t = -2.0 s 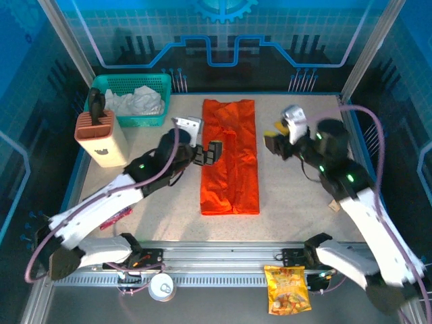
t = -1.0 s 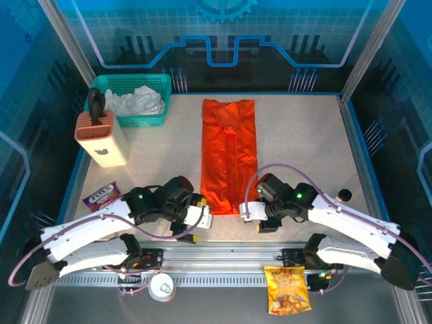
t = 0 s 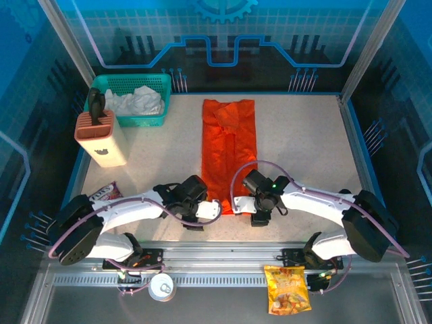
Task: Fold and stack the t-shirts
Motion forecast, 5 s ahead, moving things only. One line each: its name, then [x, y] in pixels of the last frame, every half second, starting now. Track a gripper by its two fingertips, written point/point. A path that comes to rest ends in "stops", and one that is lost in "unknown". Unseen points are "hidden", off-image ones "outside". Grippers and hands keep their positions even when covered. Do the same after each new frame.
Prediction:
robot's left gripper: [210, 201]/[208, 221] [211, 198]/[209, 215] [211, 206]/[210, 211] [213, 200]/[213, 200] [211, 207]/[211, 208] [212, 179]/[212, 179] [210, 163]/[210, 164] [212, 159]/[212, 162] [209, 135]/[214, 147] [198, 145]/[204, 167] [210, 178]/[205, 202]
robot's right gripper: [254, 220]/[254, 204] [254, 218]/[254, 205] [251, 211]/[251, 206] [251, 207]/[251, 206] [257, 218]/[257, 218] [256, 184]/[256, 184] [252, 163]/[252, 163] [250, 159]/[250, 159] [251, 149]/[257, 142] [258, 165]/[263, 150] [254, 195]/[255, 181]

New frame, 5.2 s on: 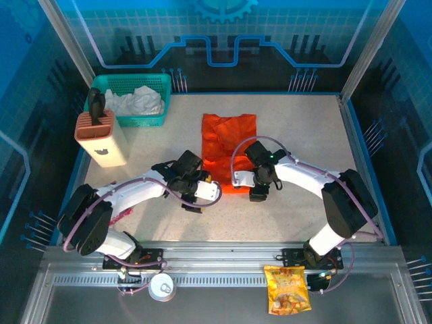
orange t-shirt: [229, 154] [229, 154] [229, 154] [232, 153] [235, 158] [239, 171] [240, 171] [239, 170] [238, 170] [236, 171] [232, 173]
robot's left gripper: [212, 179]/[207, 203] [216, 175]/[212, 197] [210, 179]/[206, 198] [211, 179]/[211, 179] [209, 177]/[209, 177] [209, 175]/[209, 176] [225, 148]/[225, 149] [233, 136]/[233, 136] [222, 152]/[222, 153] [218, 177]/[218, 177] [210, 167]/[210, 167]
robot's right gripper: [253, 196]/[254, 182] [252, 197]/[253, 183] [252, 197]/[252, 184] [251, 188]/[251, 186] [251, 185]/[251, 185] [258, 190]/[258, 189] [268, 174]/[268, 174] [270, 162]/[270, 162] [263, 158]/[263, 158] [258, 190]/[259, 189] [257, 174]/[257, 173]

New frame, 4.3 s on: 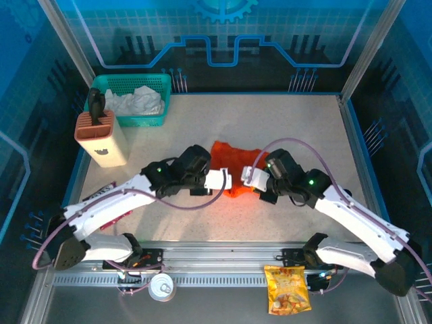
orange t-shirt: [238, 169] [233, 172] [229, 175] [227, 173] [227, 167] [227, 163] [227, 161] stops
robot's left gripper: [219, 174]/[219, 174] [214, 170]/[214, 171] [208, 160]/[208, 160] [208, 156]/[208, 157] [206, 157]/[206, 157] [206, 151]/[206, 152] [186, 119]/[203, 133] [150, 110]/[178, 112] [191, 150]/[192, 149] [209, 151]/[209, 151] [210, 146]/[211, 146]
robot's right gripper: [255, 184]/[255, 184] [260, 182]/[261, 182] [254, 165]/[254, 164] [249, 156]/[249, 156] [246, 152]/[246, 152] [246, 150]/[250, 146] [248, 133]/[259, 127] [251, 130]/[261, 131] [243, 155]/[243, 155] stops

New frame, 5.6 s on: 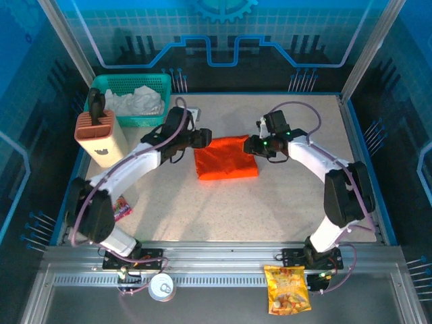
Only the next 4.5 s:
orange t-shirt: [226, 158] [226, 158] [227, 159] [228, 141] [230, 120] [230, 114] stops
robot's left gripper: [195, 129]/[209, 130] [192, 161]/[206, 161] [198, 163]/[212, 163] [203, 159]/[209, 159] [212, 123]/[217, 123] [207, 117]/[218, 118] [188, 83]/[211, 85] [154, 138]/[178, 139] [135, 145]/[160, 144] [143, 153]/[166, 154]
robot's right gripper: [247, 148]/[255, 150] [250, 164]/[262, 166] [249, 164]/[260, 165] [249, 160]/[249, 160] [252, 129]/[252, 130] [249, 120]/[255, 123] [268, 101]/[288, 107] [285, 155]/[307, 158] [287, 157]/[310, 158] [281, 146]/[303, 144]

